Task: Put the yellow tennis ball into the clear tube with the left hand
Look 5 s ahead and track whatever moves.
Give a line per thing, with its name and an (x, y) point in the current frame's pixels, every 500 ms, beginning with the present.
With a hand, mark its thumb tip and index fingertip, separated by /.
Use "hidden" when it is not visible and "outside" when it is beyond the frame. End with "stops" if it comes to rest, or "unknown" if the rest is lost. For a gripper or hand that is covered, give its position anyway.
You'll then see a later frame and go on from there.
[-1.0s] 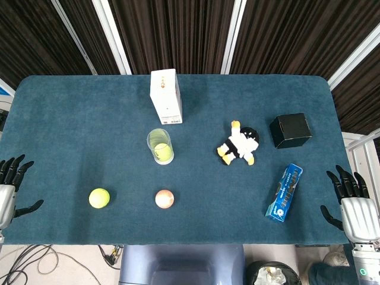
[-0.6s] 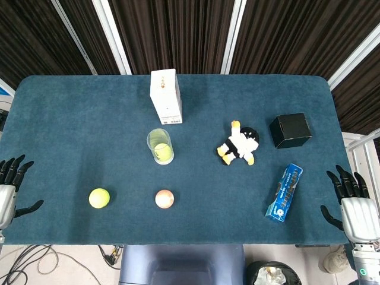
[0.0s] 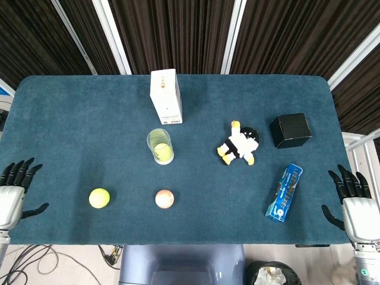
yellow tennis ball: (99, 198) (99, 198) (99, 198) (99, 198) (99, 198) (98, 199) (108, 174) (134, 144) (159, 137) (160, 143) (160, 145)
left robot hand: (48, 204)/(42, 165) (75, 210)/(82, 172) (95, 207)/(109, 174) (99, 211)/(115, 178) (99, 210)/(113, 183) (99, 210)/(109, 188) (110, 186)/(117, 163) (136, 156)/(144, 131) (160, 147)/(170, 120) (158, 148)/(168, 119) (149, 153)/(161, 120)

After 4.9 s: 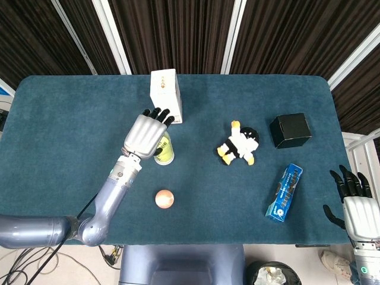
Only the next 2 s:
left robot hand: (161, 150)/(173, 118) (98, 167)/(110, 131) (66, 185)/(72, 147) (69, 191)/(75, 155) (64, 191)/(68, 155)

